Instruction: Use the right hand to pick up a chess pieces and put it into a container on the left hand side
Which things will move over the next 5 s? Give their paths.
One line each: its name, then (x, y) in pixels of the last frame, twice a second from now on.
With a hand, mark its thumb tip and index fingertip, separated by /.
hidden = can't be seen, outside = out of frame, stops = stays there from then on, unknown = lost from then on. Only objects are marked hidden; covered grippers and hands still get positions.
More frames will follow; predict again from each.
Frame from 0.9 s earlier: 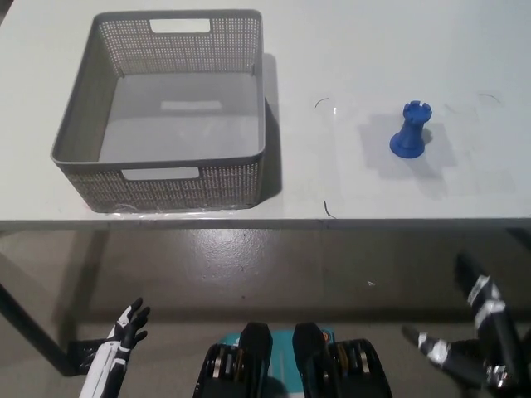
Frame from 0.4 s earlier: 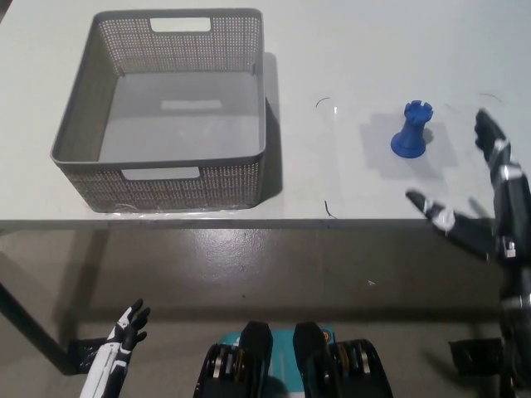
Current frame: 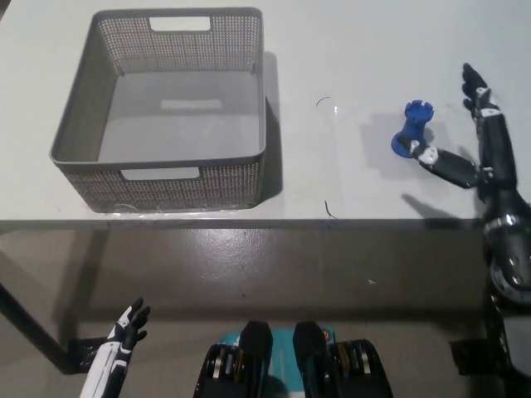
blue chess rook: (412, 131) (412, 131) (412, 131) (412, 131) (413, 131) (420, 132) (425, 129) (377, 50) (278, 16) (210, 58) (176, 94)
left robot hand: (144, 318)/(141, 299) (145, 318)/(142, 299) (149, 317)/(145, 298) (152, 316)/(148, 297) (156, 310)/(153, 291) (159, 303)/(156, 284) (160, 297)/(157, 278) (158, 298)/(157, 280) (159, 298)/(158, 280) (162, 296)/(161, 278) (166, 292)/(166, 274)
right robot hand: (399, 139)/(465, 65) (387, 135)/(441, 90) (384, 132)/(436, 94) (383, 123)/(432, 91) (384, 121)/(429, 93) (405, 120)/(431, 101) (404, 110)/(412, 82) (352, 41)/(359, 11) (257, 6)/(263, 2) (183, 39)/(180, 14) (146, 70)/(152, 25)

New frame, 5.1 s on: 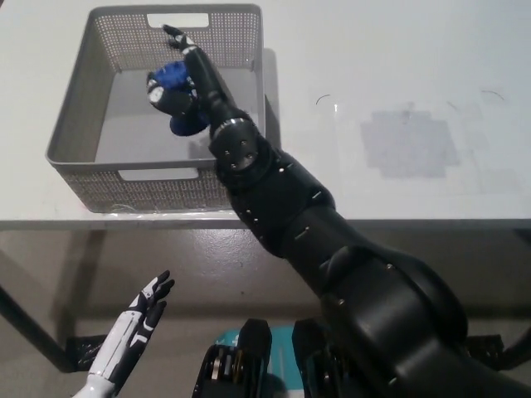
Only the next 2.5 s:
blue chess rook: (180, 99) (141, 172) stops
left robot hand: (168, 290)/(168, 272) (176, 289)/(178, 270) (178, 288)/(181, 269) (180, 294)/(182, 275) (175, 301)/(177, 283) (168, 306)/(169, 287)
right robot hand: (150, 75)/(163, 27) (165, 123)/(194, 51) (183, 55)/(227, 0) (270, 88)/(323, 28) (366, 207)/(419, 128) (397, 287)/(455, 213)

